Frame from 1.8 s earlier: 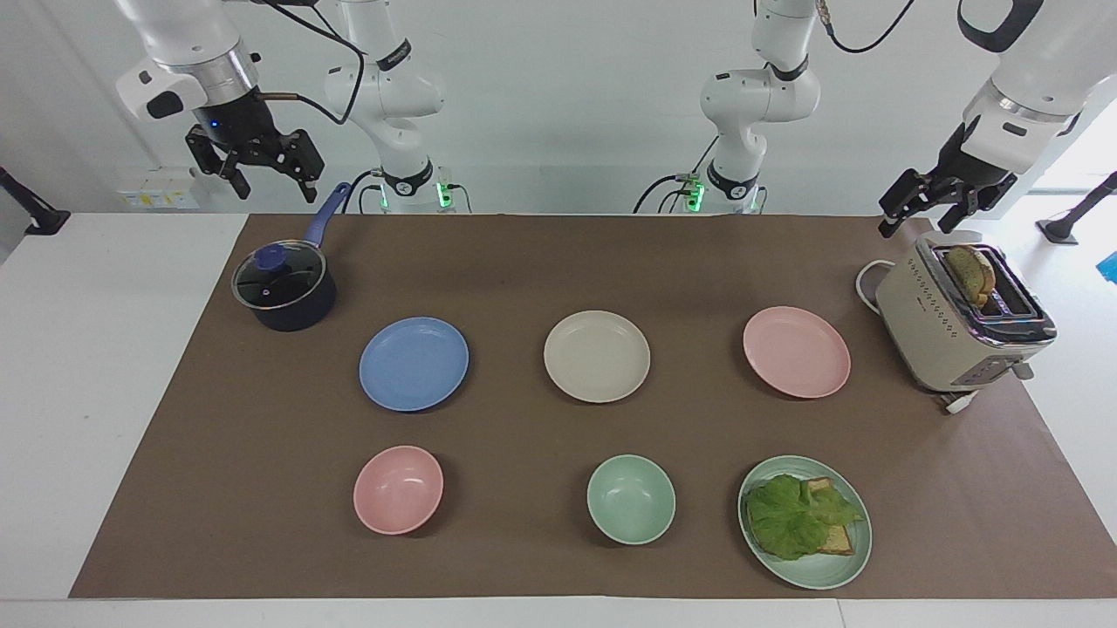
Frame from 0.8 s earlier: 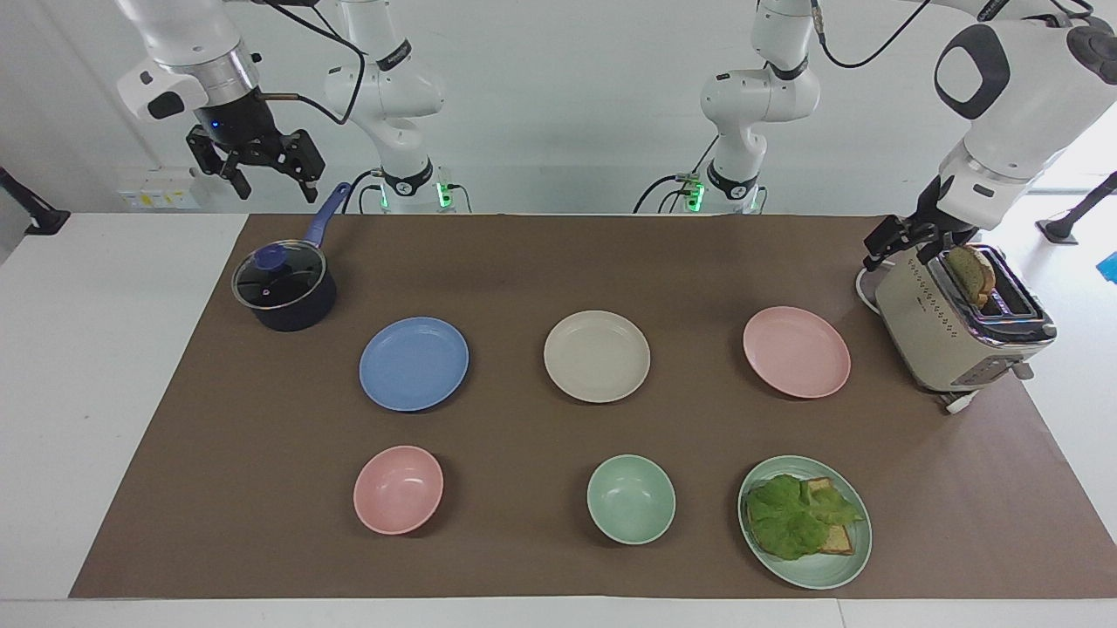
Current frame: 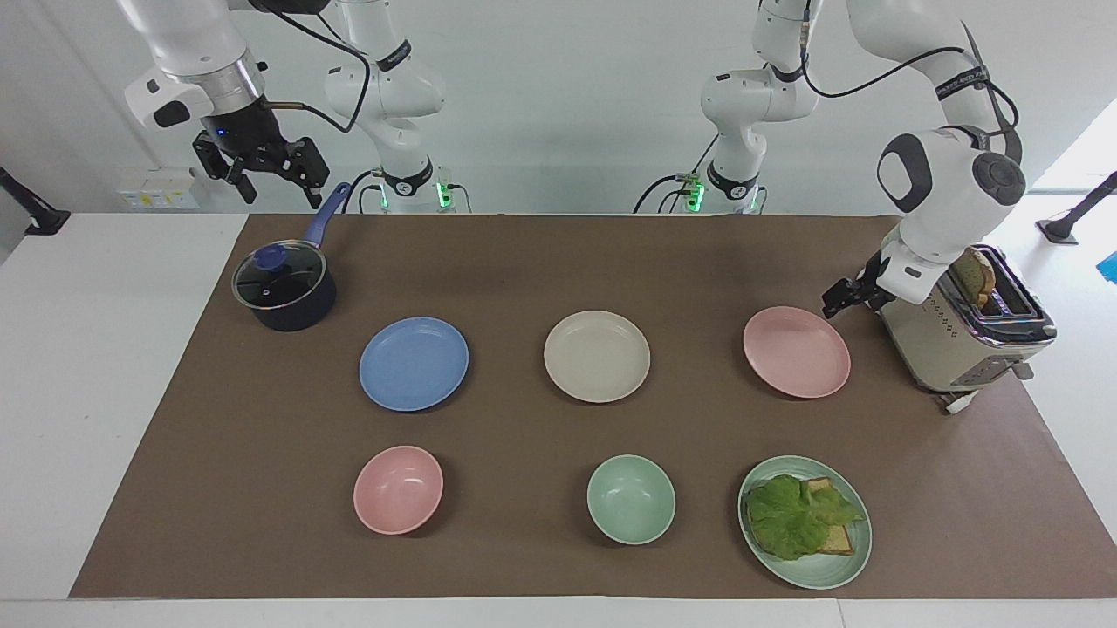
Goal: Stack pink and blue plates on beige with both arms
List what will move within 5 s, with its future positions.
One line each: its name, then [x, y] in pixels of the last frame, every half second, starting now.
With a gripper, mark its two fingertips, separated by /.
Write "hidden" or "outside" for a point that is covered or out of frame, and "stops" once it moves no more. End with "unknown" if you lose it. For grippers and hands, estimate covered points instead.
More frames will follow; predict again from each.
pink plate: [796, 351] [796, 351] [795, 350] [792, 349] [779, 344] [729, 339] [664, 338] [620, 336] [598, 339] [594, 349] [595, 354]
robot's left gripper: [830, 314]/[872, 306] [823, 337]/[864, 329] [819, 341]/[854, 335] [833, 340]/[836, 340] [834, 327]/[836, 327] [780, 325]/[782, 325] [714, 323]/[716, 322] [654, 313]/[656, 313] [646, 324]/[648, 324] [635, 328]/[643, 326] [624, 330]/[663, 323]

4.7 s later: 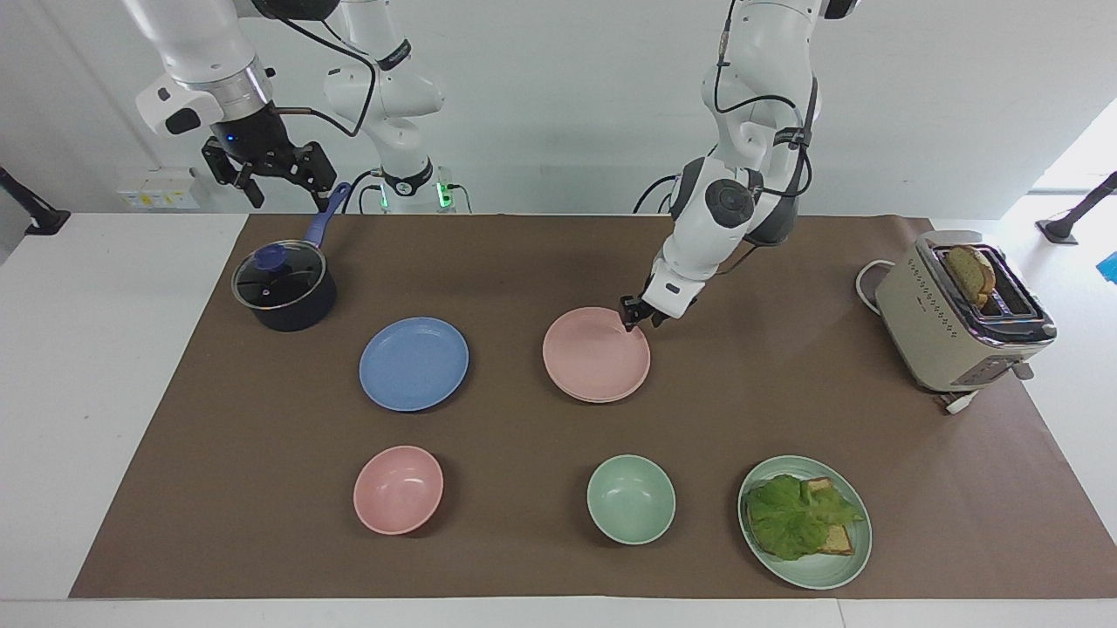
blue plate: [414, 363] [414, 363] [414, 363] [414, 363] [414, 363] [414, 363] [414, 363] [414, 363] [414, 363] [411, 358] [431, 343]
robot's left gripper: [628, 329]/[651, 325] [642, 336]/[683, 328] [744, 328]/[789, 322] [808, 306]/[856, 299] [844, 275]/[896, 271] [859, 240]/[914, 237] [863, 218]/[920, 215] stops
robot's right gripper: [261, 203]/[322, 207] [261, 206]/[321, 210] [260, 213]/[320, 217] [258, 213]/[320, 214] [277, 268]/[334, 269] [299, 324]/[350, 325] [323, 347]/[370, 346] [335, 356]/[379, 355] [348, 360]/[370, 360] [355, 356]/[359, 356] [363, 342]/[366, 342]

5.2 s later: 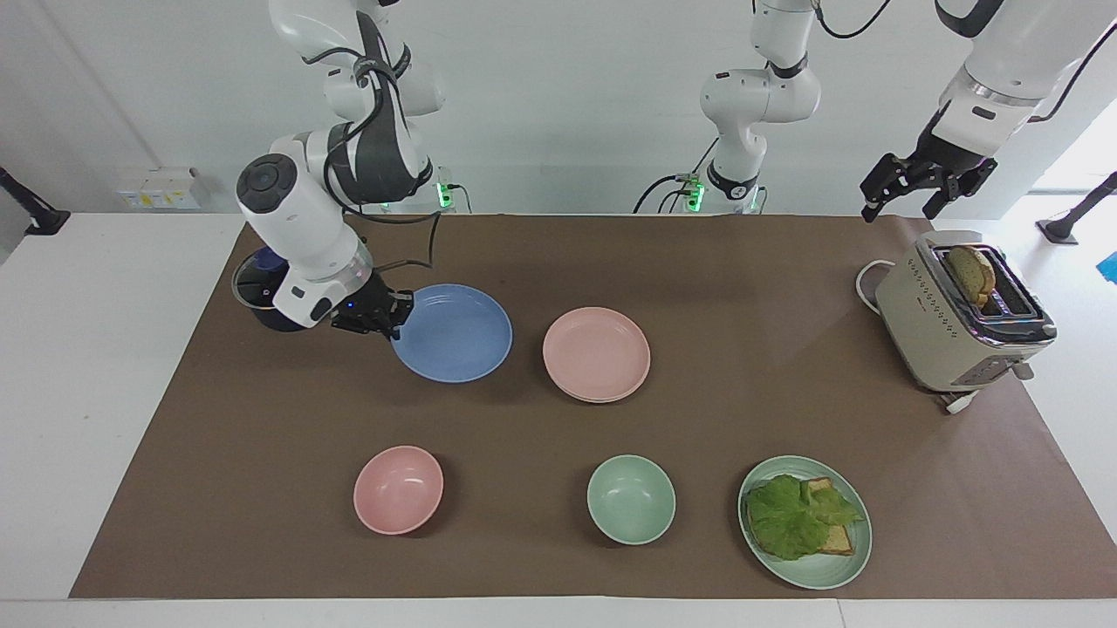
blue plate: [450, 333] [535, 325] [574, 337] [583, 342] [585, 342] [595, 342] stops
robot's right gripper: [390, 336]/[393, 335] [478, 328]/[481, 327] [519, 337]/[522, 337] [528, 343]/[531, 342] [538, 343]/[540, 342] [542, 343]/[545, 342] [540, 346]/[544, 345] [522, 347]/[560, 341] [480, 349]/[530, 342] [419, 328]/[474, 325] [349, 301]/[406, 304]

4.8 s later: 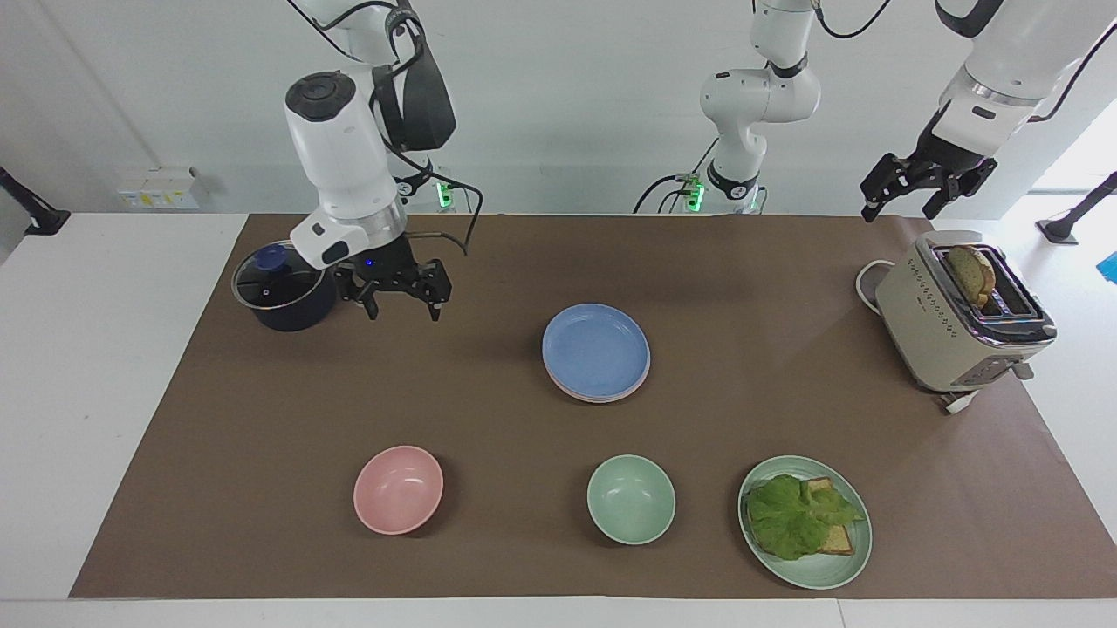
robot's right gripper: [377, 315]/[434, 316] [329, 272]/[388, 276] [288, 220]/[351, 227] [242, 190]/[307, 194] [253, 197]/[316, 202] stops

